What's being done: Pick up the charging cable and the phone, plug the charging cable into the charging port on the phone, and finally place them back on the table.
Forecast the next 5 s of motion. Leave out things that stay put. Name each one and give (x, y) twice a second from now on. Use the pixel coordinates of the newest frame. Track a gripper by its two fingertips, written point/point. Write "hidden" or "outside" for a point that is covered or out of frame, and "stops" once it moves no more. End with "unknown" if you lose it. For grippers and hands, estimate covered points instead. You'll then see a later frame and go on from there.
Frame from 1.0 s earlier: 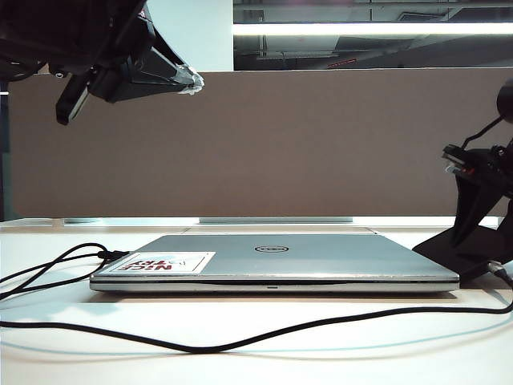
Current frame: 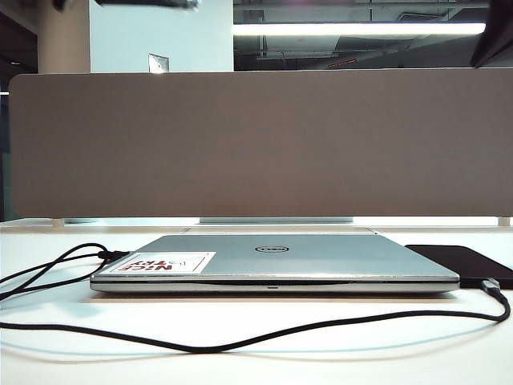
robot's left gripper: (193, 6)/(196, 3) (126, 23)/(129, 20) (116, 69)/(120, 67) (114, 76)/(117, 74) outside outside outside stops
robot's right gripper: (477, 65)/(478, 65) outside outside outside outside outside outside outside outside outside outside

